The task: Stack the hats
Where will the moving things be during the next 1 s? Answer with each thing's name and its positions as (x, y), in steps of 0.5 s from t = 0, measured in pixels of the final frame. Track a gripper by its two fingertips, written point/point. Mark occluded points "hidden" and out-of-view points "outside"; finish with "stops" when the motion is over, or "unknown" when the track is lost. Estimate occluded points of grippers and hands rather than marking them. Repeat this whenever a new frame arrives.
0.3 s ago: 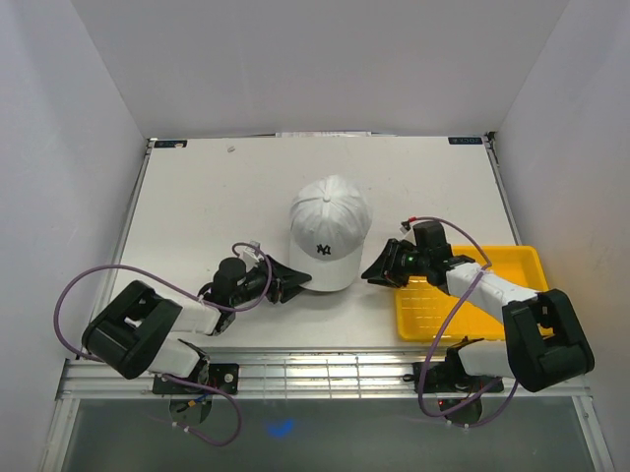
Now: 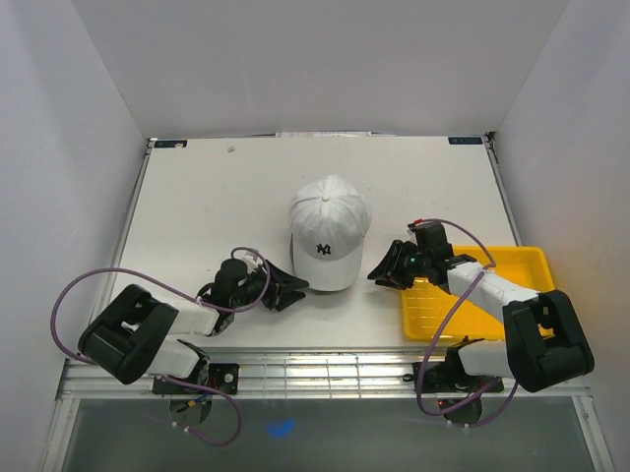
robot's left gripper: (305, 294)/(308, 283) (300, 294)/(305, 284) (294, 265)/(303, 259)
robot's right gripper: (369, 276)/(376, 281) (369, 263)/(376, 267) (383, 234)/(391, 237)

